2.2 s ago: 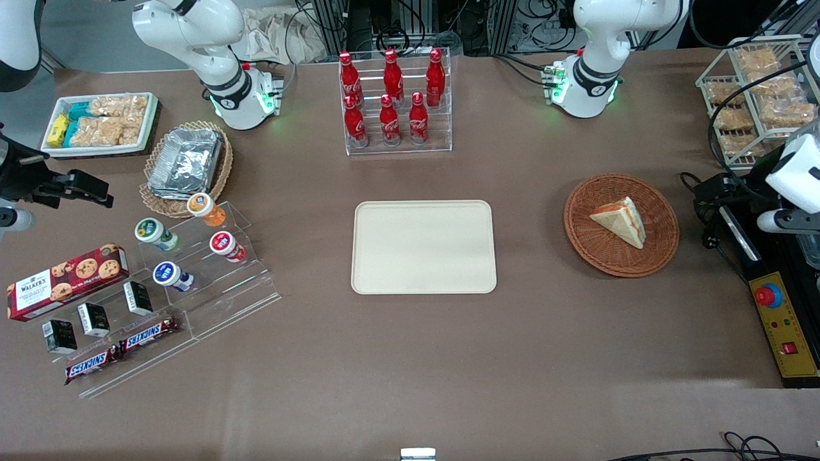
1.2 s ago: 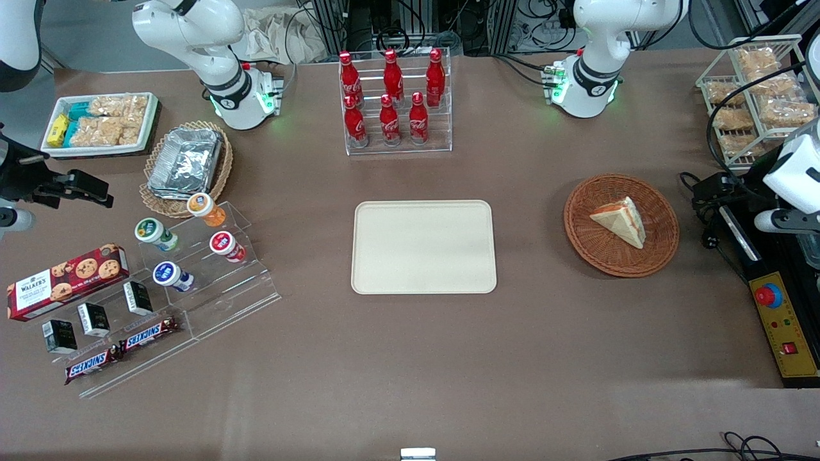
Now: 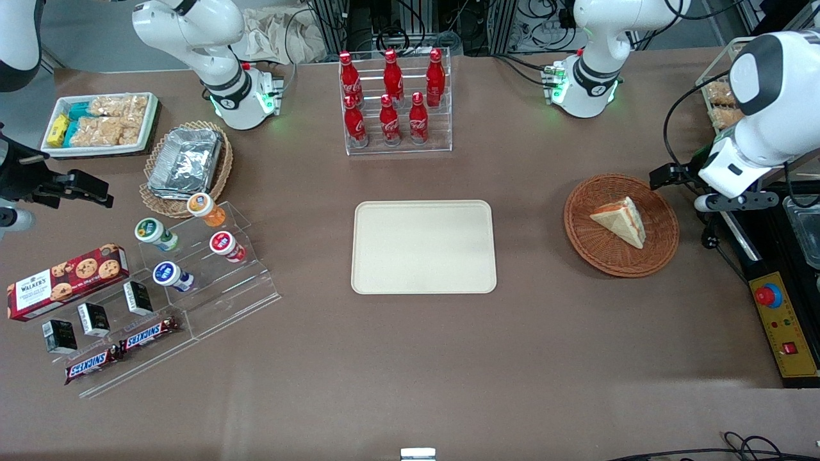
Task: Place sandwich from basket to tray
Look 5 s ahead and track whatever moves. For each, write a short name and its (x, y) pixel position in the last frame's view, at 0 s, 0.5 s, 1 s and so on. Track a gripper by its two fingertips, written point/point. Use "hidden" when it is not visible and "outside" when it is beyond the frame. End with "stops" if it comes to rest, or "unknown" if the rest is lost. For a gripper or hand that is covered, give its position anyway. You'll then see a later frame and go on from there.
triangular sandwich: (621, 222) (621, 222) (621, 222) (621, 222) (621, 222) (621, 222) (620, 224) (629, 224) (651, 219) (626, 215) (581, 221)
gripper: (653, 187)/(692, 184) (643, 195)/(677, 182) (629, 213)/(651, 190) (629, 221)/(644, 195) (619, 228)/(631, 201) (608, 228)/(619, 204) (606, 224)/(611, 213) (611, 224)/(617, 213) (641, 211)/(650, 201) (632, 205)/(645, 197) (564, 203)/(580, 199)

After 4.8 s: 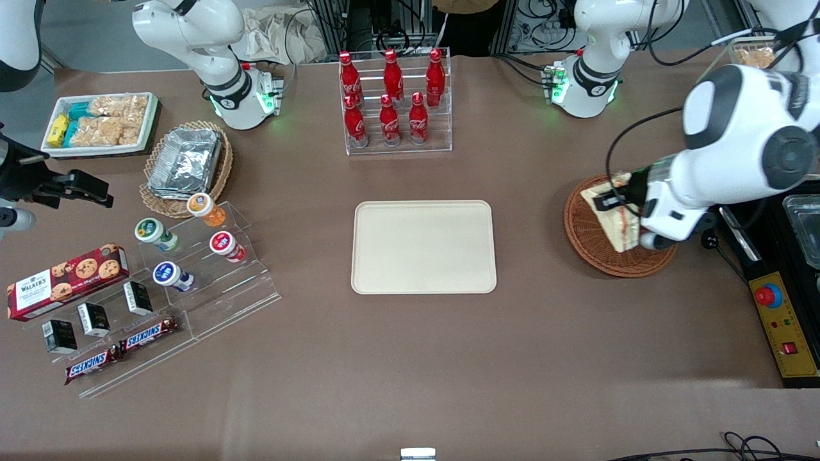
triangular sandwich: (614, 214) (546, 229) hidden hidden hidden hidden (477, 251) stops
gripper: (596, 201)/(611, 195) (535, 214)/(551, 210) (493, 237)/(507, 235) (475, 239)/(485, 238) (472, 237)/(482, 236) (465, 240)/(490, 238) (481, 242)/(517, 237) (533, 245)/(572, 236) (598, 243)/(641, 239) (669, 221)/(716, 223) (706, 201)/(759, 203)

